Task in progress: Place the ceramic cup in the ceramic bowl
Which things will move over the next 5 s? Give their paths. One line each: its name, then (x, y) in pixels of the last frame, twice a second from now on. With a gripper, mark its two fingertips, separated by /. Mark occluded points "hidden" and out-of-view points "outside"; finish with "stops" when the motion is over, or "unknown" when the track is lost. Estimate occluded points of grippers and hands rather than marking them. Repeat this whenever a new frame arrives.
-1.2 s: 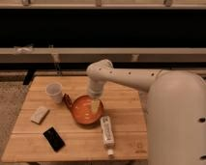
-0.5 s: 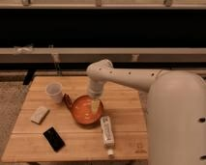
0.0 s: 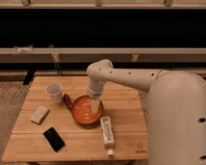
white translucent cup: (55, 92) (55, 92) (55, 92) (55, 92) (55, 92) (55, 92) (55, 92) (55, 92) (55, 94) (55, 93) (58, 90)
robot's right gripper: (93, 113)/(86, 96) (93, 113)/(86, 96) (93, 113)/(86, 96) (90, 110)/(82, 93) (78, 104)/(66, 89) (68, 107)/(53, 93) (65, 105)/(50, 93) (65, 104)/(51, 93) (63, 102)/(56, 97) (57, 98)/(57, 98) (61, 95)/(60, 94)

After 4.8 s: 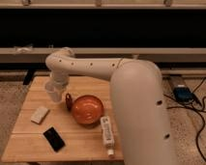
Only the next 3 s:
white translucent cup: (54, 91) (65, 89) (77, 92) (82, 97) (84, 99) (85, 102) (86, 103)
robot's right gripper: (57, 96)/(56, 95) (69, 95)/(68, 94) (82, 98)/(80, 95) (89, 109)/(81, 96) (92, 114)/(82, 97) (94, 114)/(83, 96) (95, 108)/(83, 90)

